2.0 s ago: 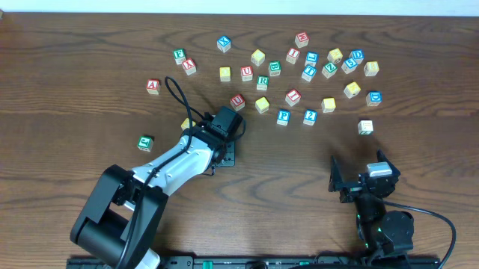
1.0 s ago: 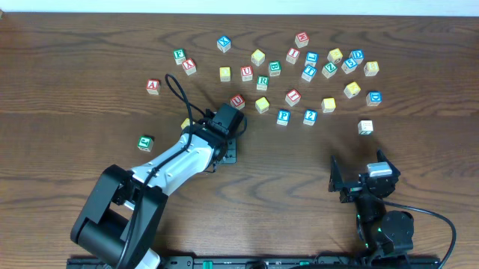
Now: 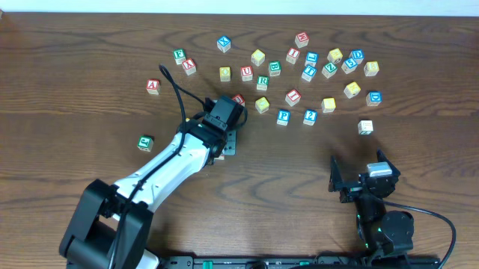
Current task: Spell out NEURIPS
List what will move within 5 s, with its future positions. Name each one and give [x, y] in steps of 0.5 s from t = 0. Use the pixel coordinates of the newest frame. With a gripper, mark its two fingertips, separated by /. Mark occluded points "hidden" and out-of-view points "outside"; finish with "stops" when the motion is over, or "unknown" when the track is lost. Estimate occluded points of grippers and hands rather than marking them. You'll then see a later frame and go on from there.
robot's left gripper: [210, 140]/[224, 141] [214, 114]/[232, 115] [218, 101]/[236, 100] [208, 96]/[225, 90] [217, 96]/[233, 90] [221, 91]/[237, 85] [225, 99]/[240, 94] [229, 100]/[244, 95] [230, 104]/[244, 99] stops

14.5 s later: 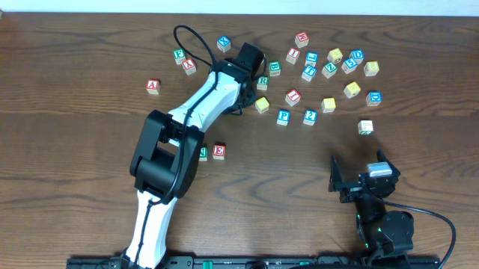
robot's left gripper: [228, 104]/[240, 100] [230, 104]/[239, 100] [230, 103]/[238, 101] [228, 96]/[237, 95] [217, 106]/[226, 107] [239, 141]/[248, 143] [241, 162]/[249, 163] [236, 161]/[244, 162] [233, 154]/[241, 155] [231, 151]/[239, 152] [230, 151]/[238, 151]

